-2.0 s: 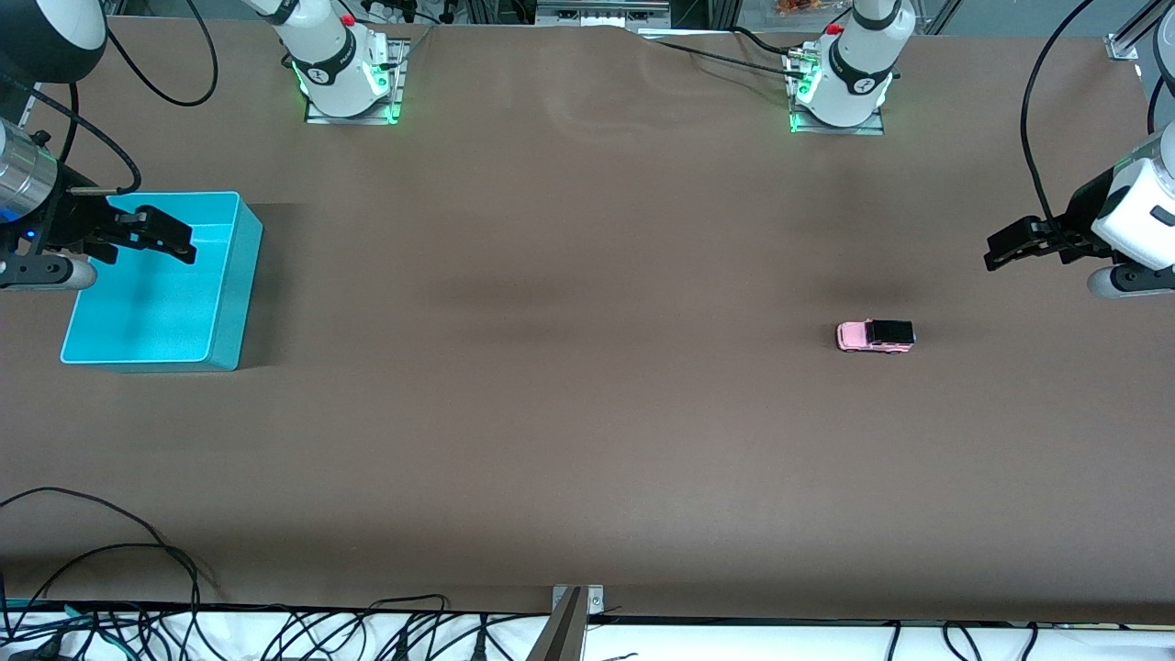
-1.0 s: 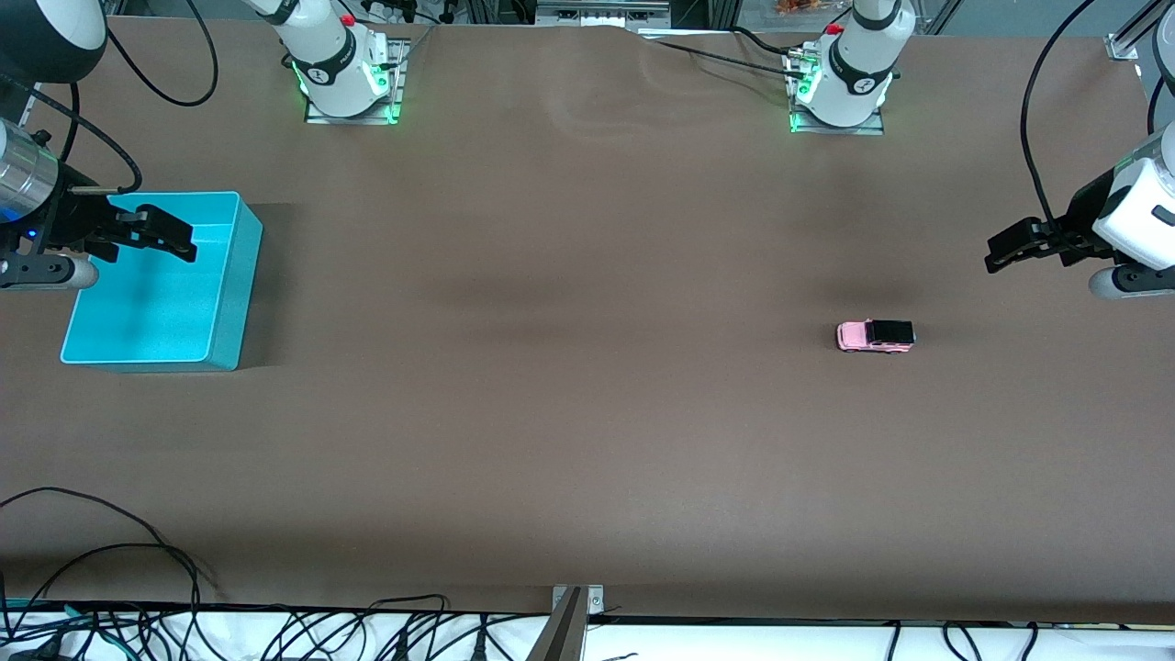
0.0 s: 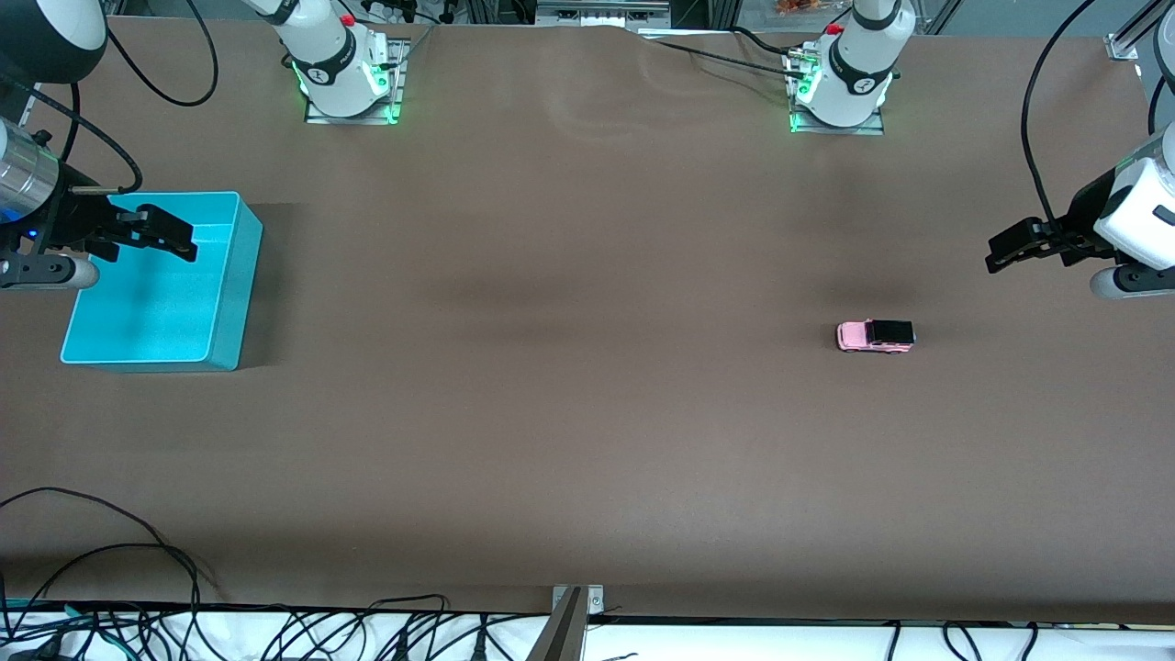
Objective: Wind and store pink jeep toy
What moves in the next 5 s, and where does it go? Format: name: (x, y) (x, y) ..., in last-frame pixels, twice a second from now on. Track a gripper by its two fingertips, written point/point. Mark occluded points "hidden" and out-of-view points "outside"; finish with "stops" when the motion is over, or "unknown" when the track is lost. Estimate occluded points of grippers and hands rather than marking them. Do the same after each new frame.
right gripper: (988, 270)/(990, 242) (988, 270)/(990, 242) (988, 270)/(990, 242) (984, 270)/(986, 242) (988, 272)/(990, 242) (982, 294)/(982, 274) (979, 334)/(964, 316) (951, 356)/(962, 294) (926, 359)/(927, 302) (908, 360)/(903, 306) (892, 362)/(885, 310)

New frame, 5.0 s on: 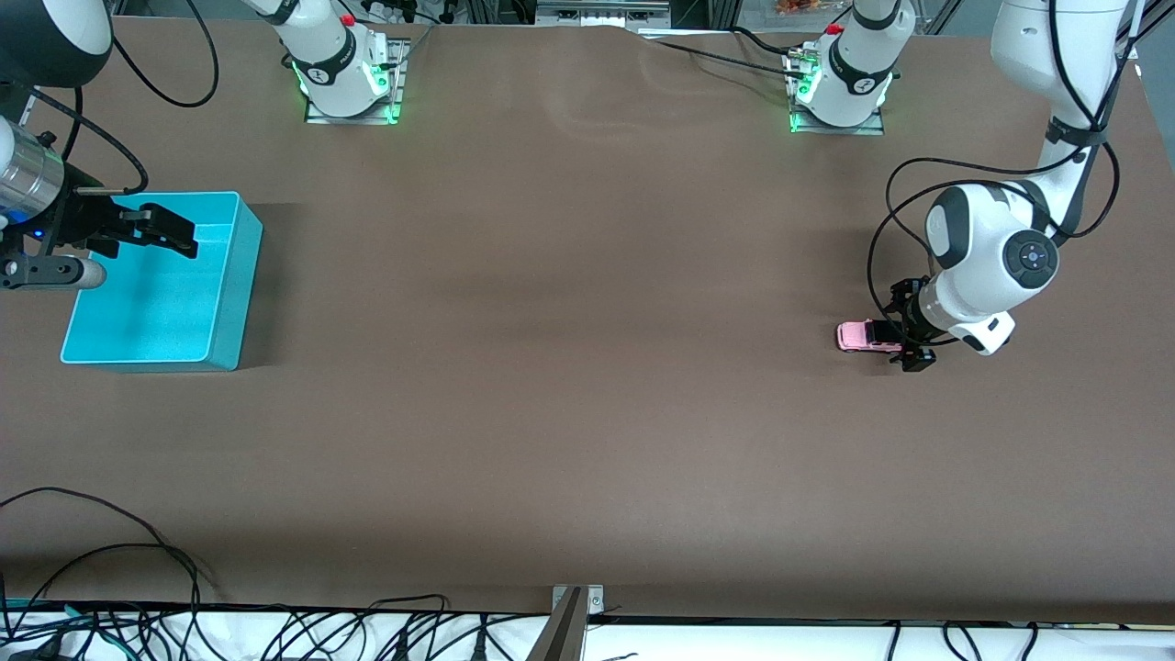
pink toy jeep with black roof: (876, 336) (876, 336) (867, 340) (830, 347) (806, 354) (806, 358) (828, 360) (856, 362) (885, 364) (901, 365) (913, 365)
right gripper: (892, 362)/(885, 310) (887, 354)/(883, 321) (879, 358)/(876, 325) (843, 365)/(839, 332) (817, 371)/(814, 338) (815, 376)/(813, 342) (837, 378)/(835, 343) (865, 380)/(863, 345) (894, 382)/(892, 347) (913, 384)/(911, 349) (923, 384)/(922, 349)

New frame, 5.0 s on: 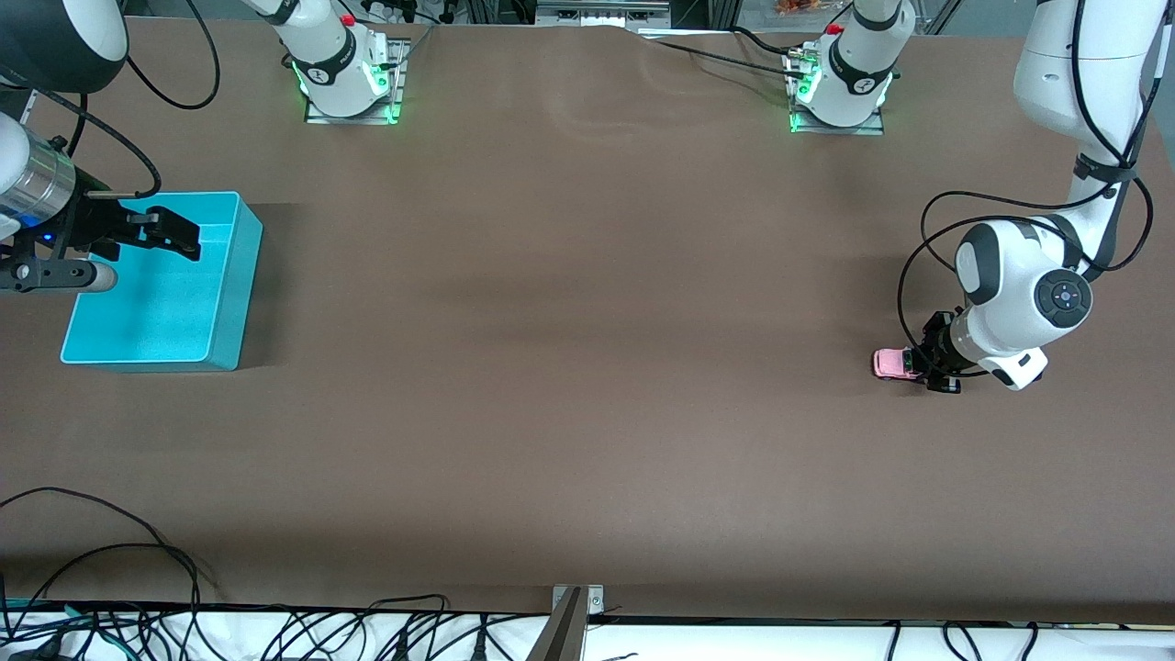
pink toy jeep with black roof: (913, 365) (913, 365) (872, 362) (793, 356) (692, 349) (568, 340) (444, 329) (341, 320) (283, 315) stops
right gripper: (923, 384)/(922, 349) (923, 389)/(920, 338) (957, 402)/(953, 345) (1009, 394)/(995, 369) (1036, 376)/(1025, 361) (1048, 358)/(1048, 333) (1066, 332)/(1072, 299) (1077, 300)/(1084, 264) (1072, 287)/(1080, 252) (1061, 294)/(1069, 261) (1058, 294)/(1066, 261)

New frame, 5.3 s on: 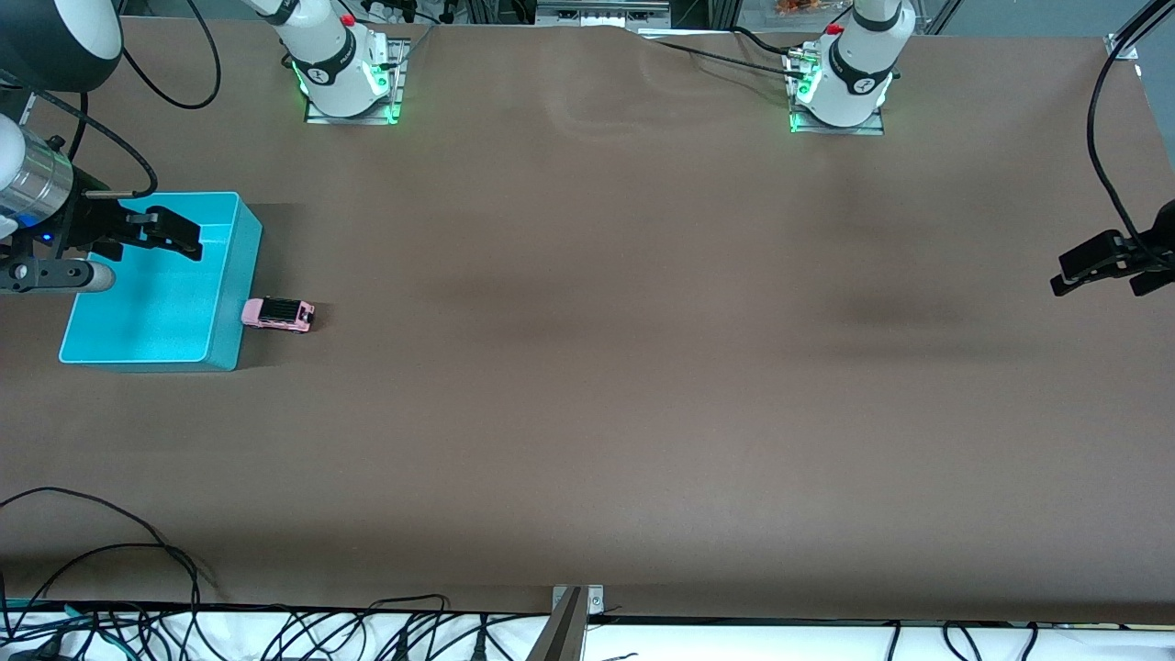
left gripper: (202, 259)/(198, 233) (203, 259)/(201, 233) (205, 259)/(202, 233) (212, 265)/(209, 239) (224, 277)/(221, 252) (227, 282)/(225, 258) (230, 283)/(228, 262) (231, 293)/(229, 274) (242, 309)/(240, 291) (273, 314)/(270, 295) (295, 317)/(294, 298)

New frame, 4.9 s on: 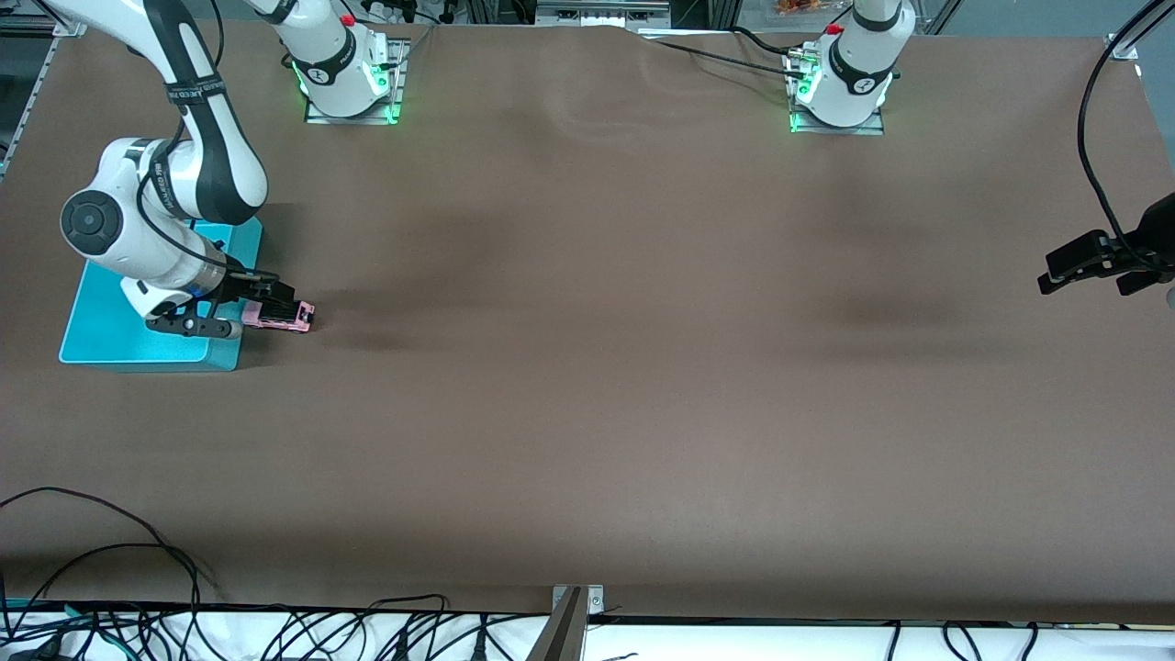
pink toy jeep with black roof: (279, 314) (279, 314) (279, 314) (279, 314) (279, 314) (279, 314) (277, 314) (268, 323) (257, 343) (199, 319) (153, 285)
left gripper: (297, 316)/(294, 296) (286, 323)/(296, 307) (275, 336)/(294, 305) (270, 339)/(289, 301) (271, 338)/(290, 300) (276, 338)/(291, 301) (281, 330)/(286, 301) (275, 338)/(277, 308) (268, 356)/(262, 327) (210, 330)/(201, 301) (167, 293)/(154, 269)

